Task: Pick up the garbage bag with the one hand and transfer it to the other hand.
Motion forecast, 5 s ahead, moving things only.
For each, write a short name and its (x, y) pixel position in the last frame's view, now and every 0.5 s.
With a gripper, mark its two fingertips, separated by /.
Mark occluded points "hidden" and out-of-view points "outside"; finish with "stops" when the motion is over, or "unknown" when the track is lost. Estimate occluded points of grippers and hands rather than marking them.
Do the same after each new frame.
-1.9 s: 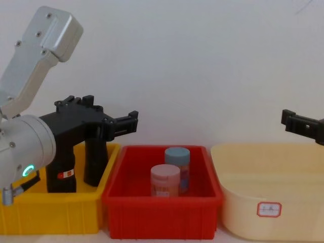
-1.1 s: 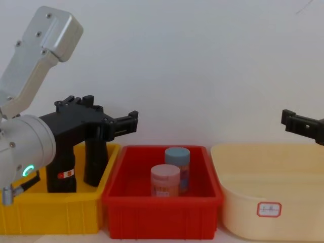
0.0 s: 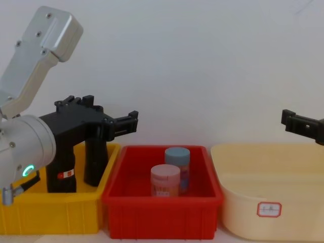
robot's left gripper: (93, 100)/(134, 117) (93, 100)/(134, 117) (93, 100)/(134, 117) (93, 100)/(134, 117) (93, 100)/(134, 117) (89, 101)/(131, 119) (61, 111)/(99, 132) (33, 124)/(70, 146) (14, 131)/(50, 148) (14, 135)/(49, 150) (29, 140)/(63, 154)

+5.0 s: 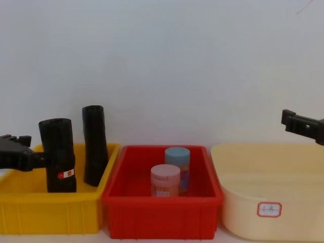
black garbage bag roll with label: (60, 166) (60, 166) (60, 166) (60, 166) (60, 166) (60, 163) (59, 147) (61, 117) (77, 83) (107, 76) (133, 71)
robot's left gripper: (30, 139)/(63, 154) (41, 139)/(73, 153) (46, 140)/(78, 154) (52, 141)/(84, 156) (54, 142)/(84, 155) (61, 145)/(78, 152) (62, 139)/(77, 145) (62, 96)/(77, 101) (78, 58)/(93, 58) (119, 55)/(134, 54) (138, 54)/(152, 53)

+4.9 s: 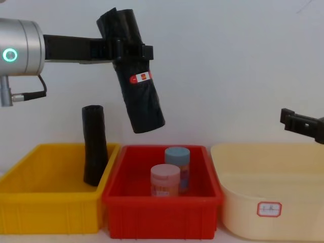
black garbage bag roll with label: (132, 71) (137, 71) (141, 70) (142, 70) (143, 70) (146, 69) (155, 67) (164, 66) (171, 70) (172, 70) (173, 70)
robot's left gripper: (135, 54)/(150, 53) (143, 54)/(158, 53) (145, 54)/(160, 52) (146, 54)/(161, 52) (145, 54)/(160, 52) (151, 52)/(166, 50) (160, 50)/(175, 48) (169, 50)/(185, 48) (175, 53)/(191, 51) (176, 54)/(192, 51) (175, 55)/(197, 51)
robot's right gripper: (282, 113)/outside (268, 104)/(309, 96) (240, 98)/(275, 90) (195, 94)/(225, 88) (161, 98)/(190, 93) (152, 102)/(181, 95) (147, 101)/(176, 94) (147, 102)/(175, 95) (147, 103)/(172, 97) (152, 102)/(167, 98) (152, 101)/(167, 98)

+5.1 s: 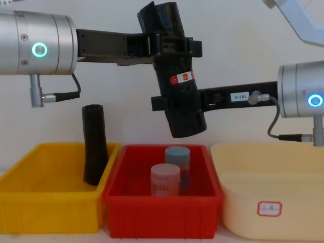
black garbage bag roll with label: (174, 70) (179, 63) (199, 55) (229, 63) (255, 81) (267, 155) (256, 180) (252, 181) stops
robot's left gripper: (173, 55)/(199, 51) (165, 57)/(201, 49) (144, 52)/(177, 42) (115, 46)/(146, 33) (79, 40)/(110, 27) (45, 37)/(79, 28) (34, 37)/(69, 28) (31, 37)/(66, 28) stops
robot's right gripper: (152, 101)/(167, 98) (157, 94)/(172, 92) (176, 83)/(192, 83) (207, 88)/(223, 88) (234, 106)/(251, 105) (259, 118)/(281, 116) (265, 123)/(301, 120) (257, 122)/(292, 117) (216, 122)/(248, 115) (175, 132)/(206, 123) (165, 145)/(194, 132)

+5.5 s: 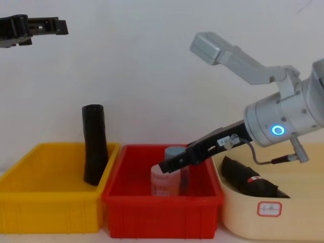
toothpick jar with pink lid: (165, 189) (165, 189) (165, 189) (165, 189) (165, 189) (165, 189) (167, 178) (170, 158) (173, 139) (200, 85) (240, 84)
robot's left gripper: (30, 37)/(65, 28) (30, 37)/(65, 28) (30, 37)/(65, 28) (30, 37)/(65, 28) (30, 37)/(65, 28) (30, 37)/(65, 28) (30, 37)/(65, 28) (30, 37)/(65, 28) (30, 37)/(65, 28) (32, 40)/(67, 33) (48, 57)/(83, 56)
robot's right gripper: (159, 166)/(186, 148) (157, 173)/(182, 153) (157, 180)/(181, 160) (154, 189)/(177, 168) (149, 189)/(172, 168) (146, 185)/(169, 165) (148, 181)/(164, 167) (148, 174)/(165, 161) (157, 124)/(175, 115) (186, 70)/(205, 63) (226, 69)/(246, 62)

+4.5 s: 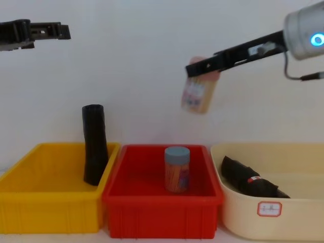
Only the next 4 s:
toothpick jar with pink lid: (200, 85) (240, 84) (264, 108) (281, 134) (299, 161) (316, 188) stops
robot's left gripper: (32, 40)/(67, 33) (48, 57)/(83, 56) (74, 64)/(108, 65) (89, 66)/(123, 68) (94, 67)/(128, 69) stops
robot's right gripper: (186, 70)/(205, 63) (226, 69)/(246, 62) (250, 94)/(270, 86) (268, 128)/(288, 120) (276, 150)/(302, 140) (277, 153)/(306, 141) (264, 130)/(295, 120) (232, 101)/(266, 95) (214, 89)/(251, 86)

